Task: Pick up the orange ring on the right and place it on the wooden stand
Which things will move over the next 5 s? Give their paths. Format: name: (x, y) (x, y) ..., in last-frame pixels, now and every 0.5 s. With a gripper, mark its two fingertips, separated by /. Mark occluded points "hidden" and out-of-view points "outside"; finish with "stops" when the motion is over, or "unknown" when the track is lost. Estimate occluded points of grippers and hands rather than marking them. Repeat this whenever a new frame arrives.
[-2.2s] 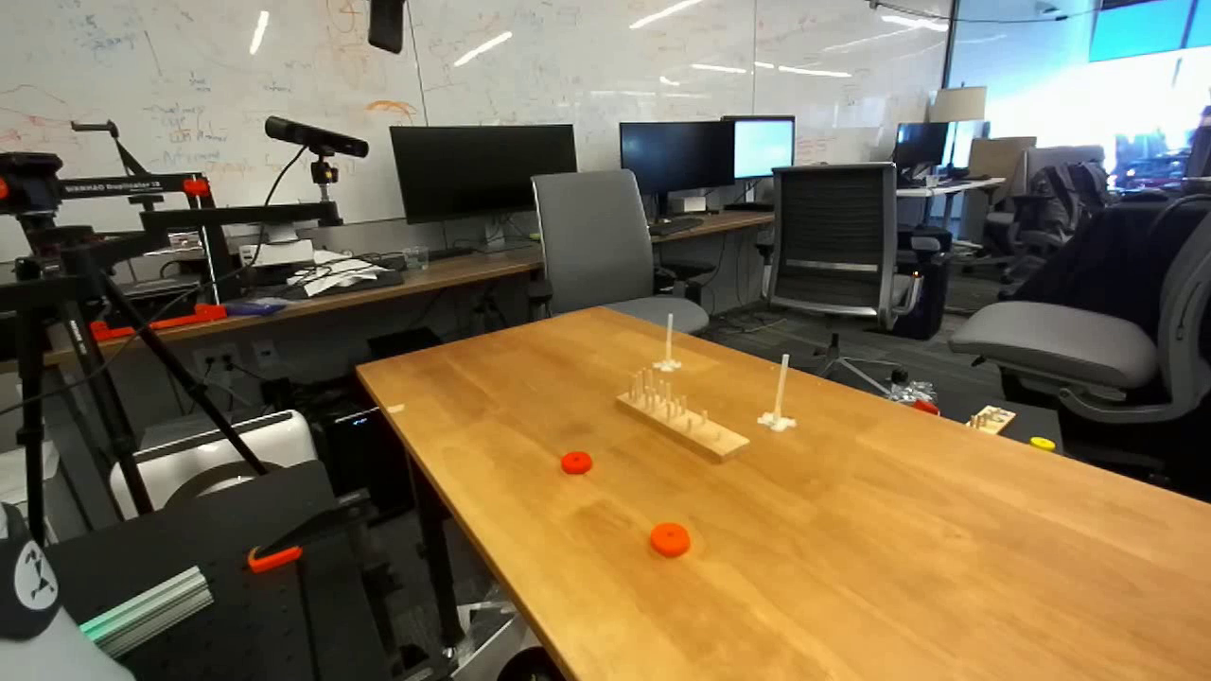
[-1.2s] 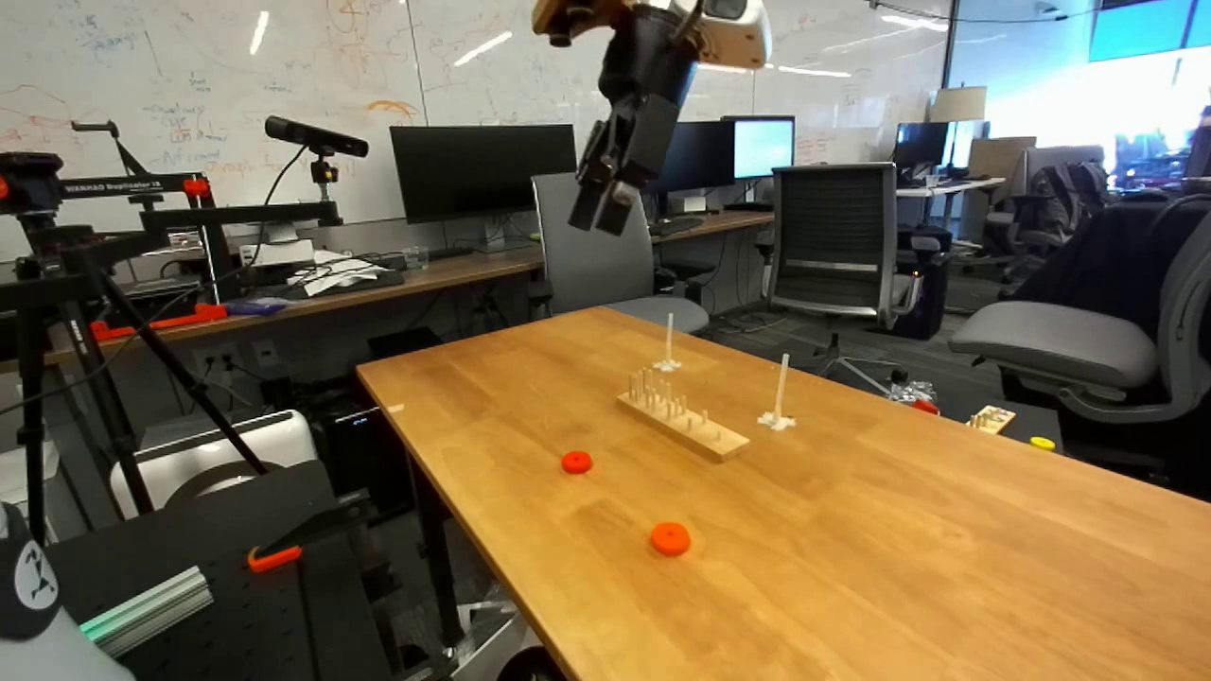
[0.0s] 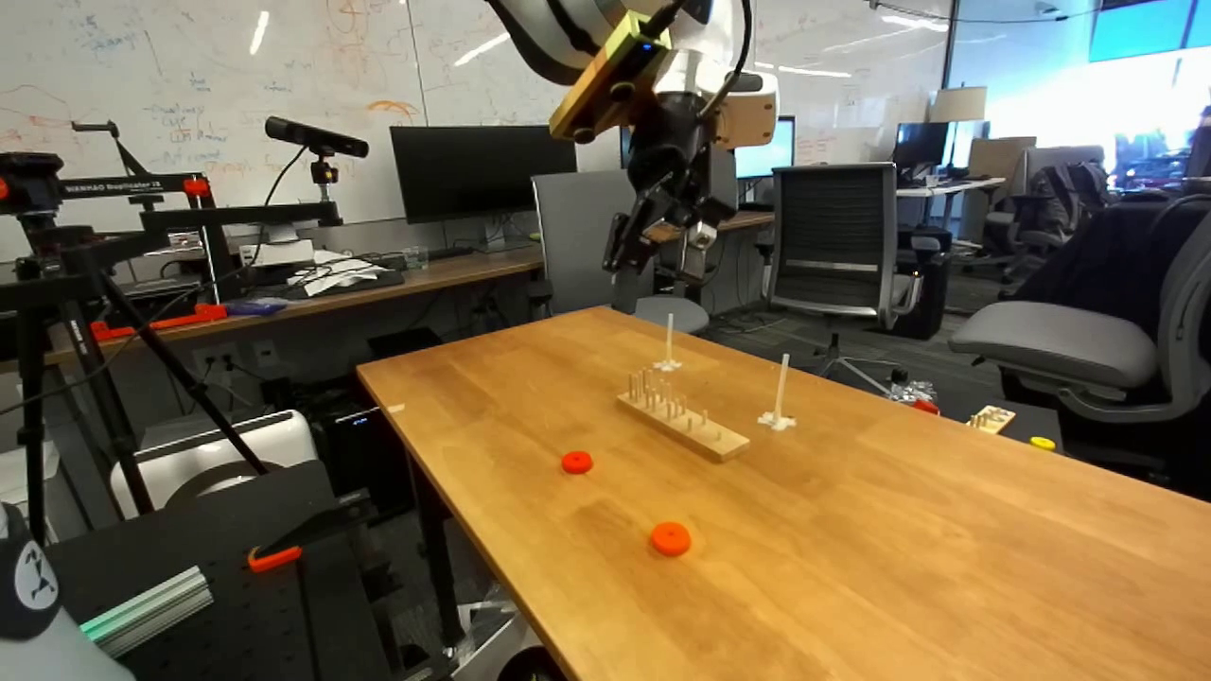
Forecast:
gripper: (690, 279)/(628, 309) (690, 275)/(620, 313) (681, 354)/(613, 350) (687, 401)/(628, 370) (696, 413)/(638, 381) (723, 457)/(665, 421) (725, 524)/(667, 484) (721, 531)/(663, 490) (718, 537)/(660, 495) (707, 558)/(650, 511) (695, 569)/(649, 530)

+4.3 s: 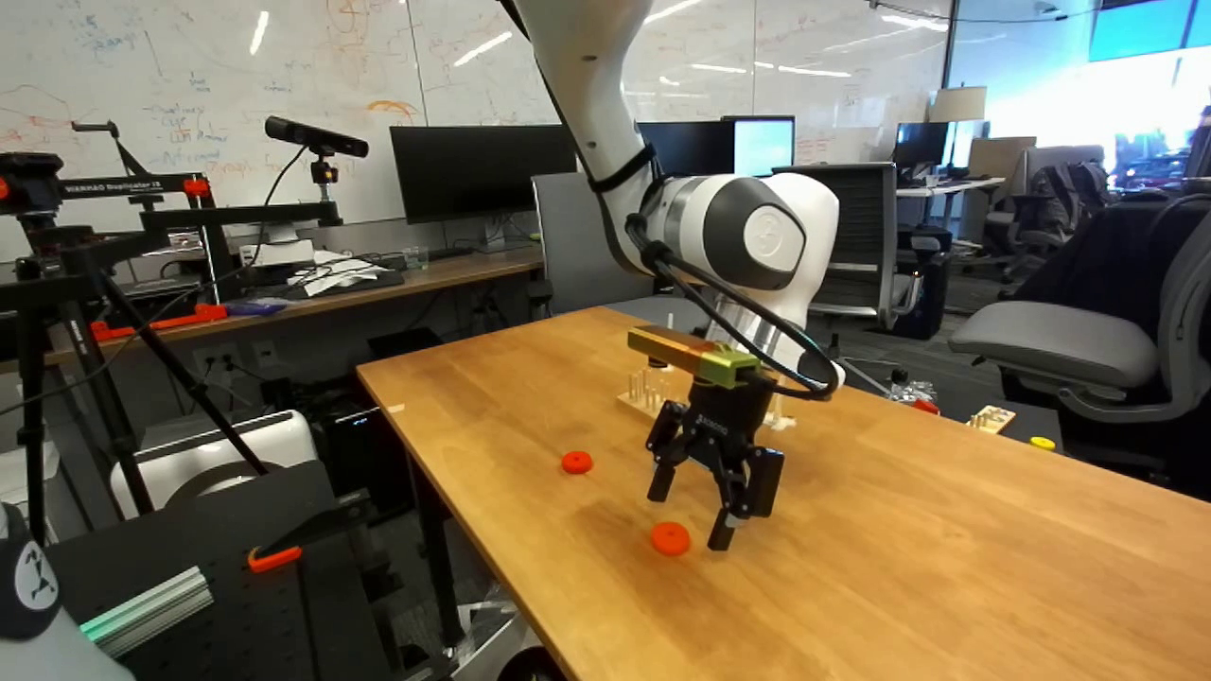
orange ring: (670, 539) (672, 540) (673, 541) (667, 534) (649, 491) (642, 421) (658, 391) (675, 394) (689, 404) stops
gripper: (714, 546)/(657, 502) (699, 570)/(644, 523) (686, 562)/(657, 536) (683, 549)/(657, 528) (661, 510)/(638, 490) (648, 428)/(631, 413) (668, 393)/(654, 381) (685, 407)/(672, 395) (700, 410)/(687, 398) (696, 419)/(683, 407) (694, 420)/(682, 408)

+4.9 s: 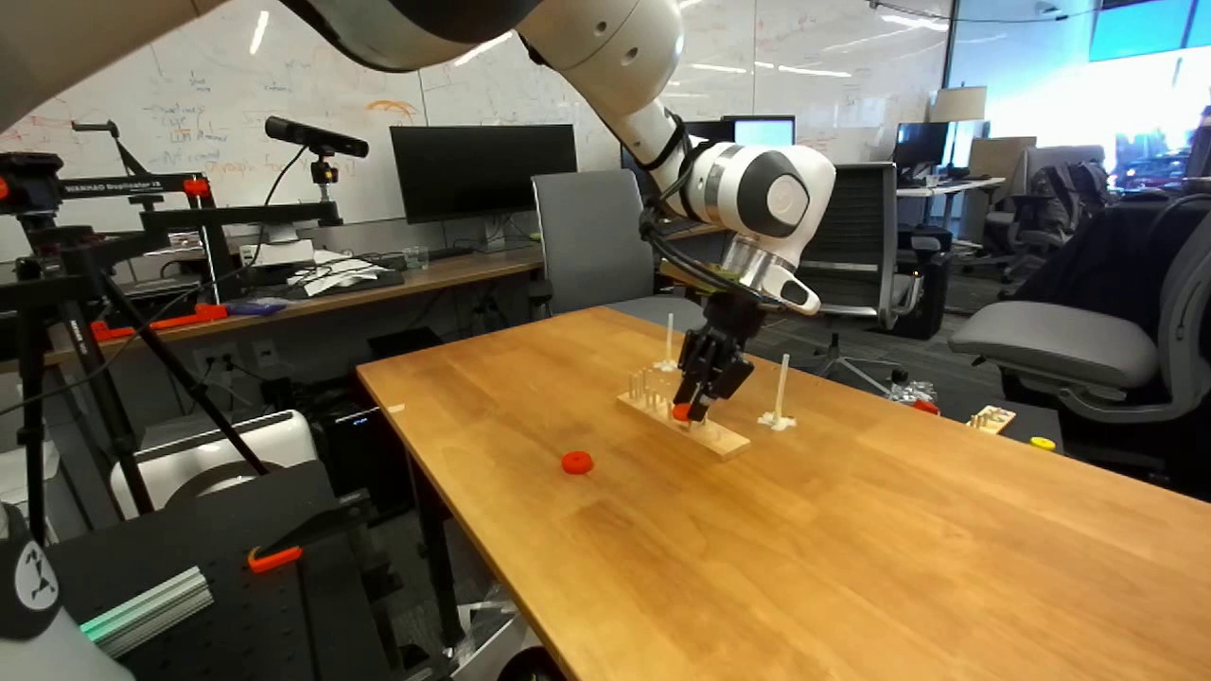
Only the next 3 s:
gripper: (694, 419)/(682, 407) (700, 425)/(687, 413) (704, 439)/(688, 422) (718, 427)/(687, 400) (715, 399)/(679, 373) (701, 355)/(664, 330) (687, 340)/(650, 316)

